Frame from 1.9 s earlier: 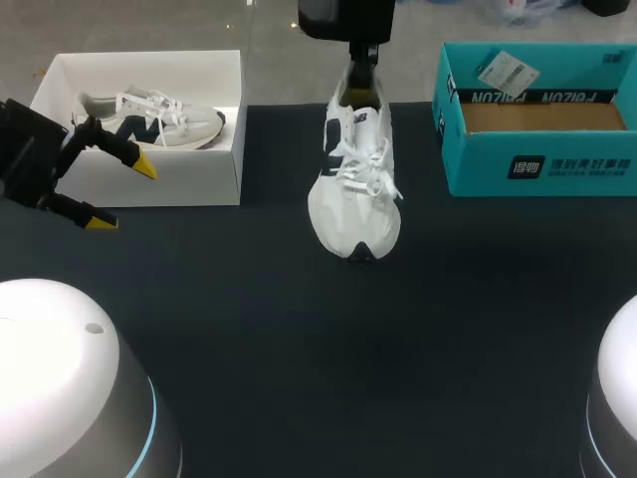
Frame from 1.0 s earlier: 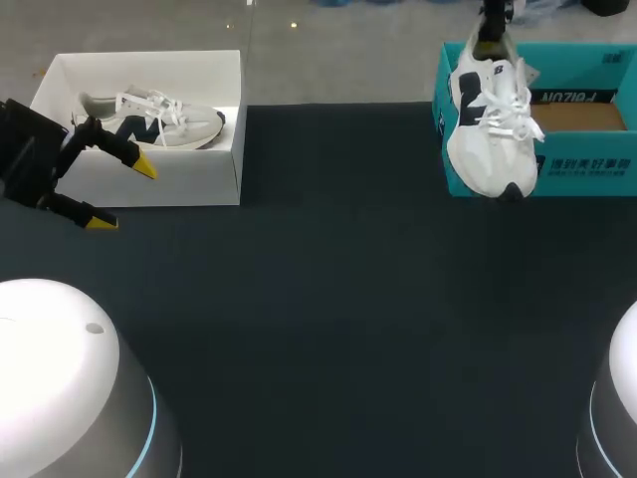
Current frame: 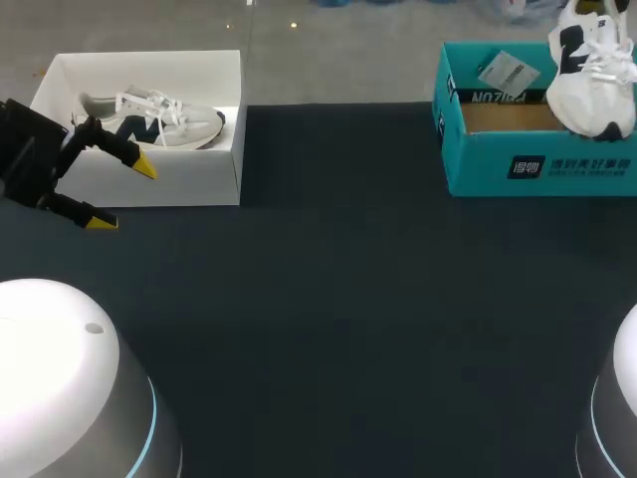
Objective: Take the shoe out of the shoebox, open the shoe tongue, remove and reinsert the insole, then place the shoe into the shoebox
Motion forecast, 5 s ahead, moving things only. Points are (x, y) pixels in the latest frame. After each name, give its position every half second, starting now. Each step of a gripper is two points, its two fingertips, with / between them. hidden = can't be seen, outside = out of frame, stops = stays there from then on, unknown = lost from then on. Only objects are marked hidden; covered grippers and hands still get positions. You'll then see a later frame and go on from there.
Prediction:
white sneaker with navy logo: (592, 68) (623, 93) (599, 88) (571, 68) (556, 46) (555, 54) (558, 83) (560, 108) (559, 135) (558, 145) (558, 145)
robot's right gripper: (587, 8)/(587, 3) (619, 33)/(619, 28) (632, 33)/(635, 28) (634, 35)/outside (634, 41)/outside outside outside outside (633, 136)/outside (631, 153)/outside (620, 133)/outside

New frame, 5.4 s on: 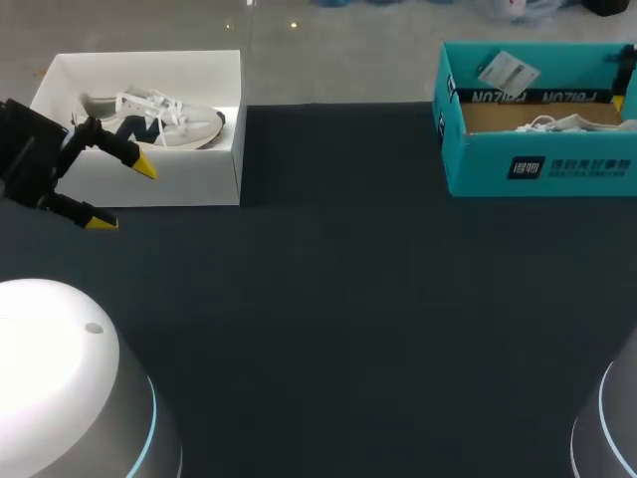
robot's left gripper: (153, 177)/(119, 221) (109, 163)/(70, 191) (102, 115)/(53, 132) (106, 105)/(56, 119) (80, 79)/(28, 90) (64, 77)/(15, 83) (67, 66)/(19, 72) (67, 59)/(20, 64) (81, 72)/(35, 76) (94, 80)/(50, 86) (91, 76)/(47, 82)
robot's right gripper: (620, 110)/outside (613, 136)/outside stops

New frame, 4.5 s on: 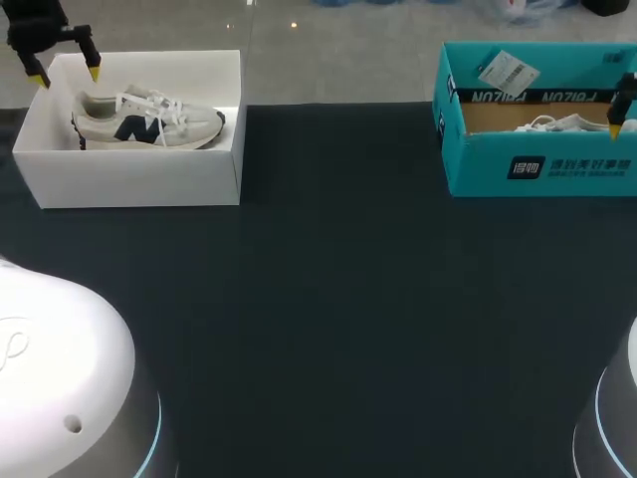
white sneaker with navy logo: (146, 122) (146, 122) (146, 122) (146, 122) (146, 122) (146, 122) (145, 122) (138, 116) (134, 70) (123, 27) (132, 13)
robot's left gripper: (94, 80)/(50, 86) (91, 76)/(47, 82) (90, 85)/(50, 84) (84, 91)/(65, 90) (87, 100)/(70, 99) (87, 112)/(71, 112) (86, 122)/(73, 122) (79, 112)/(74, 111) (67, 65)/(61, 64) (58, 15)/(52, 15) (48, 9)/(42, 10)

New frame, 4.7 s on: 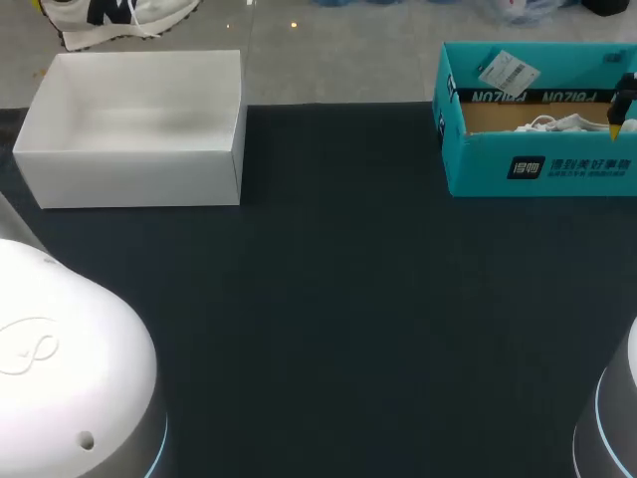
white sneaker with navy logo: (117, 11) (142, 15) (167, 19) (195, 33) (214, 51) (222, 57) (245, 68) (264, 87) (280, 104) (283, 128) (324, 183)
robot's left gripper: (48, 8)/(42, 8) (48, 10)/(42, 10) outside (116, 16)/(110, 14) (129, 29)/(122, 27) (129, 30)/(122, 29) (154, 38)/(147, 38) (178, 81)/(171, 81) (182, 91)/(175, 91) (186, 107)/(179, 106) (225, 157)/(218, 157)

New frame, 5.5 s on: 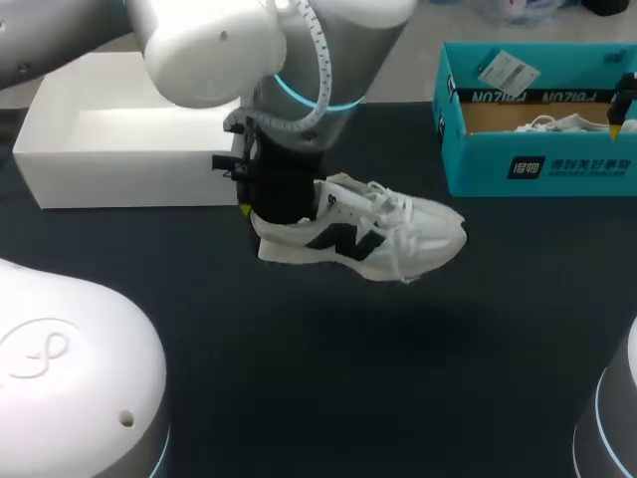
white sneaker with navy logo: (355, 227) (354, 304) (349, 312) (344, 321) (341, 327) stops
robot's left gripper: (254, 206)/(247, 205) (258, 272)/(251, 271) (265, 299)/(259, 298) (254, 306)/(248, 305) (255, 303)/(249, 302) (268, 306)/(251, 303) (290, 262)/(236, 270) (245, 258)/(196, 281) (238, 248)/(192, 283) (218, 246)/(193, 294) (223, 250)/(213, 303)

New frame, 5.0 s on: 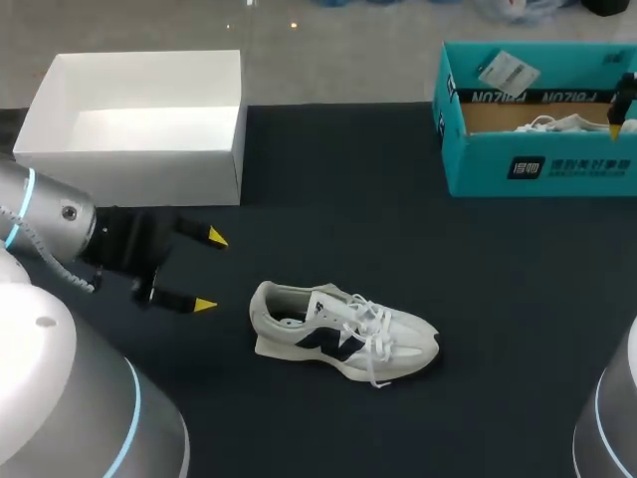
robot's left gripper: (223, 250)/(213, 303) (215, 252)/(208, 308) (216, 267)/(208, 319) (218, 272)/(211, 322) (234, 284)/(225, 332) (254, 282)/(239, 325) (267, 294)/(251, 335) (277, 299)/(262, 339) (289, 307)/(273, 348) (291, 312)/(279, 350) (290, 312)/(278, 350)

